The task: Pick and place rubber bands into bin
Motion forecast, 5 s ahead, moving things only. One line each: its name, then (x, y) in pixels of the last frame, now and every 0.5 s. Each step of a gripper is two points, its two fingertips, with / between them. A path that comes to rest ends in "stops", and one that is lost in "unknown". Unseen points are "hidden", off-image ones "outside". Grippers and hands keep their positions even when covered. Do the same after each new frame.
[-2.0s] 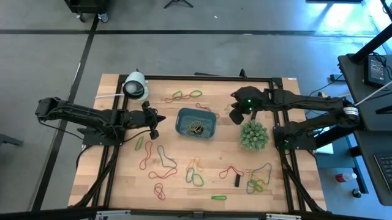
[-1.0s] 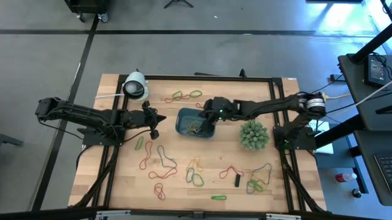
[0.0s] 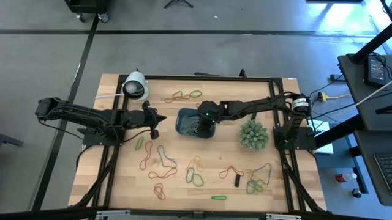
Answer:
red rubber band: (146, 155) (146, 155) (146, 155) (146, 155) (146, 155) (146, 155) (146, 155) (147, 154) (148, 153) (158, 139) (173, 119)
robot's left gripper: (166, 118)/(166, 118) (166, 118)/(166, 118) (166, 119)/(166, 119) (164, 118)/(164, 118) (159, 123)/(160, 123) (144, 140)/(145, 140) (148, 144)/(151, 146) (148, 145)/(151, 147) (150, 145)/(150, 145) (161, 129)/(161, 129) (186, 110)/(186, 110)
robot's right gripper: (198, 123)/(199, 120) (209, 120)/(211, 117) (225, 124)/(225, 121) (228, 126)/(228, 123) stops

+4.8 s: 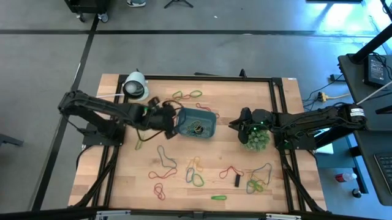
red rubber band: (173, 119) hidden hidden hidden (187, 126) stops
red rubber band: (208, 110) (208, 110) (208, 110) (208, 110) (208, 110) (208, 110) (208, 110) (208, 110) (208, 110) (208, 110) (216, 111)
robot's left gripper: (174, 114)/(174, 114) (190, 115)/(190, 115) (190, 124)/(190, 125) (191, 117)/(192, 122) (172, 114)/(173, 117) (160, 121)/(160, 121) stops
robot's right gripper: (228, 127)/(229, 124) (228, 127)/(229, 124) (228, 127)/(229, 124) (228, 127)/(229, 124) (228, 127)/(229, 124) (228, 126)/(228, 123) (227, 99)/(229, 96) (225, 106)/(226, 104) (217, 111)/(218, 109) (218, 118)/(219, 115) (224, 117)/(224, 117)

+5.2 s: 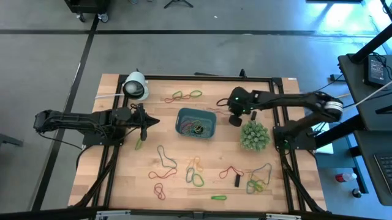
red rubber band: (219, 111) (212, 111) (206, 112) (200, 118) (195, 124) (193, 127) stops
robot's left gripper: (160, 121)/(160, 121) (160, 121)/(160, 121) (160, 120)/(160, 120) (160, 120)/(160, 120) (160, 120)/(160, 120) (160, 120)/(160, 120) (160, 120)/(160, 120) (161, 120)/(161, 120) (169, 134)/(169, 135) (165, 140)/(166, 143) (159, 144)/(161, 148)
robot's right gripper: (229, 111)/(229, 111) (225, 99)/(225, 99) (210, 111)/(210, 111) (197, 119)/(197, 119) (195, 125)/(195, 124) (196, 125)/(197, 119) (210, 117)/(210, 114) (232, 113)/(232, 113) (235, 117)/(235, 116) (235, 122)/(235, 122) (236, 127)/(235, 126)

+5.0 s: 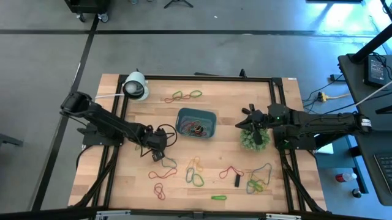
blue-gray rubber band: (166, 157) (166, 156) (183, 138) (196, 126) (198, 126) (197, 129) stops
robot's left gripper: (159, 144)/(161, 148) (158, 146)/(158, 146) (177, 135)/(177, 135) (196, 110)/(196, 110) (198, 120)/(198, 120) (198, 122)/(198, 126) (191, 110)/(192, 117) (171, 120)/(171, 120) (166, 123)/(166, 123) stops
robot's right gripper: (236, 127)/(235, 126) (236, 127)/(235, 127) (236, 127)/(236, 127) (235, 127)/(235, 127) (236, 127)/(235, 127) (236, 128)/(235, 127) (236, 128)/(236, 127) (235, 125)/(235, 125) (234, 104)/(235, 102) (239, 99)/(243, 94) (242, 110)/(244, 105)

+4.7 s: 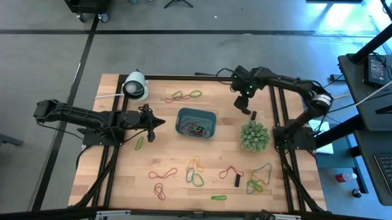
small black bundle: (246, 111) (246, 111) (246, 111) hidden hidden hidden hidden (197, 119) stops
robot's left gripper: (166, 122)/(166, 122) (165, 122)/(165, 122) (165, 122)/(165, 122) (165, 122)/(165, 122) (165, 119)/(165, 119) (165, 120)/(165, 120) (165, 120)/(165, 120) (165, 120)/(165, 120) (165, 120)/(165, 120) (163, 105)/(164, 107) (162, 103)/(165, 107)
robot's right gripper: (240, 103)/(243, 98) (243, 112)/(244, 107) (247, 112)/(247, 111) (243, 97)/(243, 97) (210, 106)/(210, 106) (196, 122)/(196, 121) (197, 124)/(197, 122) (199, 124)/(199, 120) (213, 114)/(213, 113) (225, 108)/(226, 108) (225, 105)/(225, 104)

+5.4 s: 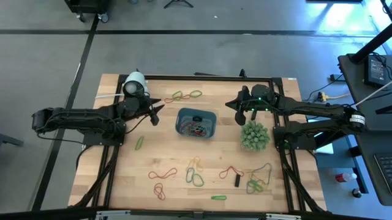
green rubber band: (177, 95) (177, 95) (177, 95) (177, 95) hidden hidden (176, 95) (185, 95) (195, 117) (197, 127) (198, 128)
robot's left gripper: (161, 100)/(165, 105) (161, 100)/(165, 105) (165, 98)/(169, 102) (174, 90)/(178, 95) (177, 91)/(181, 95) (177, 93)/(179, 95) (176, 90)/(176, 90) (185, 92)/(185, 93) (194, 113)/(194, 113) (195, 124)/(195, 124) (195, 123)/(197, 126)

